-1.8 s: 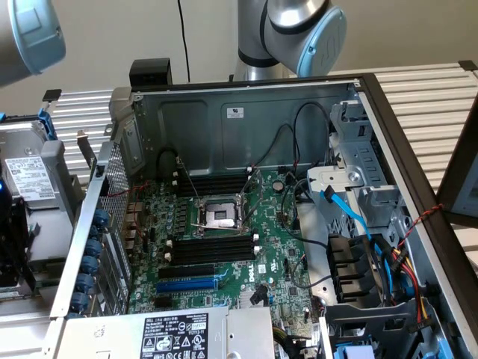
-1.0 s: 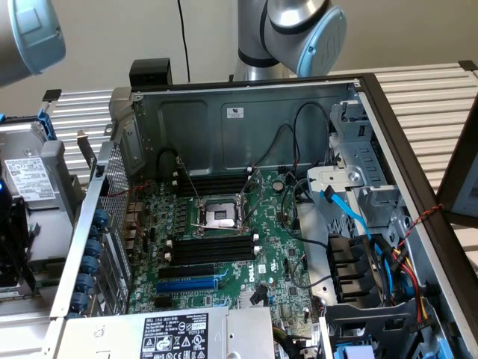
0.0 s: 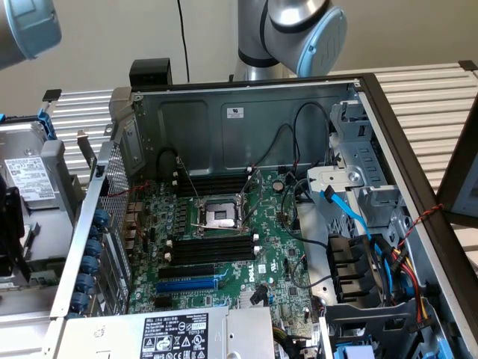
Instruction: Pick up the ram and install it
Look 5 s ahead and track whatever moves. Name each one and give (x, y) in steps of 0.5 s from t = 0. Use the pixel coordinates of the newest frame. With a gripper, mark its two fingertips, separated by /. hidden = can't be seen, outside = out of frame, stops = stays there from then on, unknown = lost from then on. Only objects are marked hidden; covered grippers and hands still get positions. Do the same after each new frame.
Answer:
green RAM stick: (17, 280) (15, 268) (13, 255) (11, 243) (9, 231) (8, 218) (6, 205) (3, 194) (4, 191) (6, 189) (8, 187)
black two-finger gripper: (27, 280)/(28, 277) (19, 269)/(21, 265) (12, 257)/(14, 253) (4, 245)/(7, 241) outside outside outside outside outside outside outside

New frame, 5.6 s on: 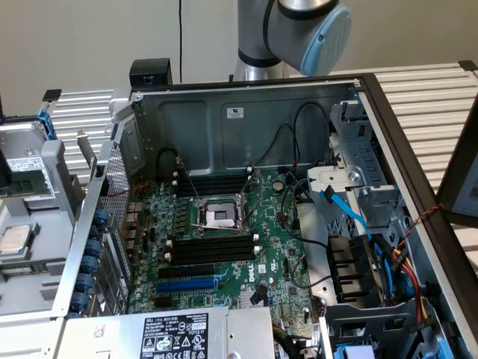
green RAM stick: (10, 185) (18, 180) (25, 175) (43, 172) (62, 169) (80, 167) (98, 164) (117, 162) (136, 160) (154, 158) (164, 154)
black two-finger gripper: (4, 186)/(7, 182) (20, 181)/(23, 177) (36, 176)/(39, 171) (55, 173)/(58, 169) (74, 170)/(77, 166) (93, 167)/(95, 163) (112, 165)/(114, 160) (131, 163)/(134, 158) (151, 161)/(153, 156) (169, 159)/(170, 154) (179, 155)/(180, 150)

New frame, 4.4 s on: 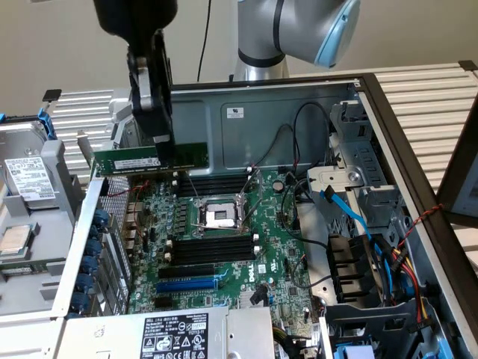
green RAM stick: (152, 159) (162, 154) (172, 150) (183, 146) (193, 142) (195, 141) (195, 142) (196, 142) (203, 158) (207, 169) (210, 176)
black two-finger gripper: (167, 159)/(168, 155) (177, 155)/(178, 151) (187, 151)/(188, 147) (198, 148)/(198, 143) (208, 144)/(209, 139) (210, 143)/(211, 138) (210, 143)/(211, 139) (211, 144)/(211, 139) (216, 159)/(217, 154) (221, 170)/(221, 166) (223, 176)/(223, 172)

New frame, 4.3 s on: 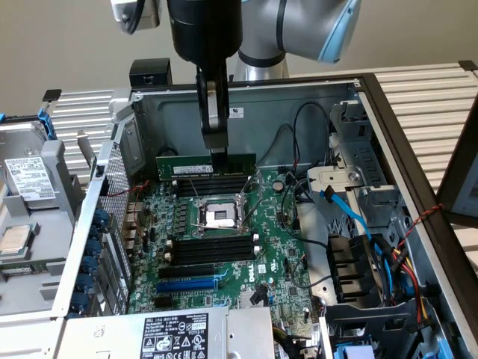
green RAM stick: (206, 167) (209, 173) (212, 179) (214, 186) (217, 192) (217, 196) (216, 199) (215, 201) (214, 203) (213, 204) (211, 208)
black two-finger gripper: (220, 168)/(220, 163) (222, 174)/(222, 169) (225, 180)/(225, 176) (227, 186)/(227, 182) (229, 192)/(229, 188) (229, 197)/(229, 192) (228, 199)/(228, 195) (226, 201)/(226, 197) (225, 203)/(225, 199) (223, 205)/(223, 201) (222, 209)/(222, 204)

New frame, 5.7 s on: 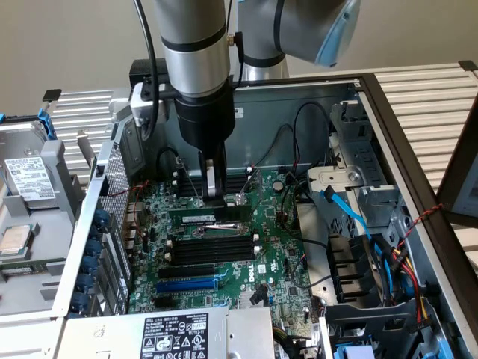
green RAM stick: (211, 216) (211, 224) (211, 230) (212, 232) (212, 234) (211, 237) (211, 238) (211, 240) stops
black two-finger gripper: (220, 217)/(220, 212) (221, 224)/(221, 220) (221, 230)/(221, 226) (222, 232)/(222, 228) (221, 234)/(221, 230) (221, 237)/(221, 233) (221, 238)/(221, 234) (221, 239)/(221, 236) stops

